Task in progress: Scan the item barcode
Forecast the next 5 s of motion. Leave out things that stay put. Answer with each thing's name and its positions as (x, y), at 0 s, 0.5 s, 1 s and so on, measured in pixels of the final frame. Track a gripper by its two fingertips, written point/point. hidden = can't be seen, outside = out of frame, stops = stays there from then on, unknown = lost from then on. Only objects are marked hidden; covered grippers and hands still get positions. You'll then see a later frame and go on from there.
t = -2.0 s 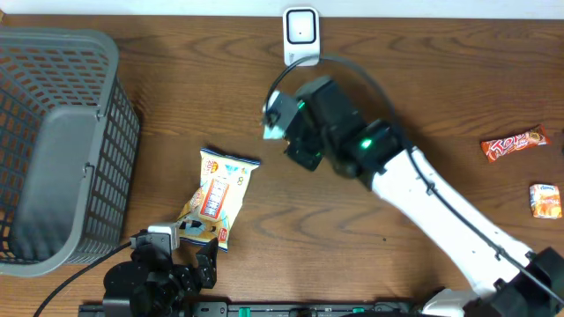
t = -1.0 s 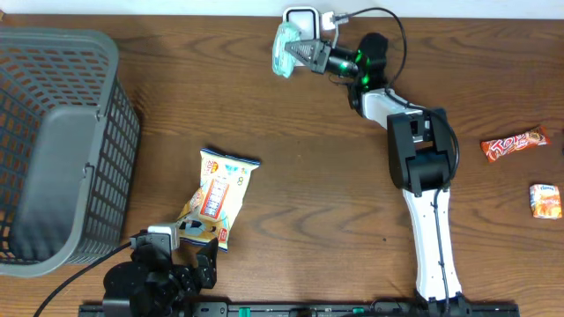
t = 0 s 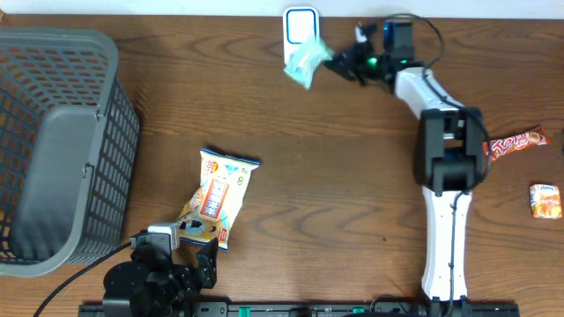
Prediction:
teal snack packet: (307, 62) (309, 77) (292, 81) (280, 79) (287, 77) (334, 78) hidden (513, 129) stops
red candy bar: (515, 144) (515, 144) (515, 144) (515, 144) (515, 144) (515, 144) (517, 146) (529, 158) stops
robot's right gripper: (330, 63)/(330, 63) (368, 48)/(403, 52) (290, 101)/(319, 80) (286, 90)/(313, 64) (291, 86)/(294, 83) (397, 89)/(397, 89) (508, 120)/(526, 128) (422, 73)/(456, 100) (247, 143)/(287, 156) (195, 181)/(237, 194) (232, 193)/(232, 193)

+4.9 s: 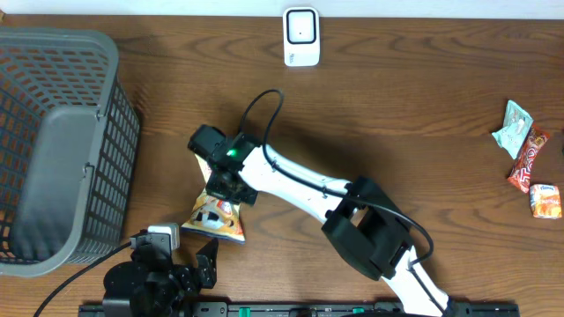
yellow snack bag with blue edges: (217, 195) (272, 187) (316, 180) (316, 180) (330, 173) (315, 178) (301, 172) (296, 167) (308, 136) (334, 81) (340, 45)
robot's right gripper: (229, 198)/(229, 198) (288, 190)/(288, 190) (311, 171)/(348, 162) (275, 187)/(314, 172) (316, 181)/(320, 179) (295, 199)/(295, 199) (292, 173)/(292, 173) (292, 178)/(292, 178) (297, 167)/(297, 167) (341, 86)/(341, 86) (340, 31)/(340, 31)

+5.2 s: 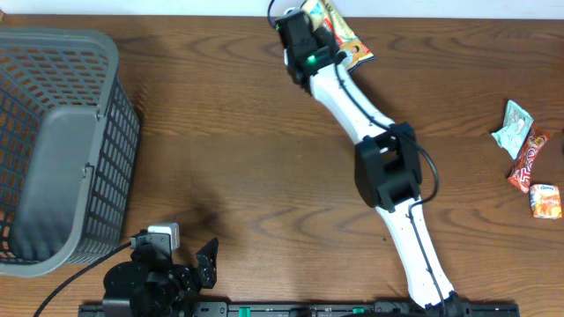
yellow snack bag with blue edges: (336, 36) (368, 44) (433, 81) (486, 110) stops
robot's right gripper: (327, 38)/(327, 38) (365, 54)/(365, 54) (481, 96)/(506, 97) (483, 38)/(535, 53) (528, 31)/outside (551, 53)/outside outside (485, 168)/(546, 171) (432, 170)/(483, 172) (413, 178)/(460, 181) (413, 178)/(460, 181)

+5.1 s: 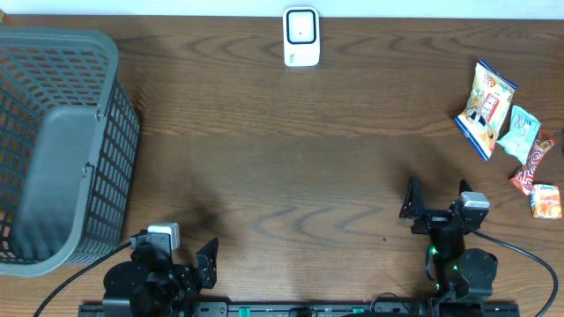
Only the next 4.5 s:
robot's left gripper: (172, 238)/(215, 241) (165, 197)/(211, 205) (161, 182)/(208, 190) (153, 178)/(201, 183) stops

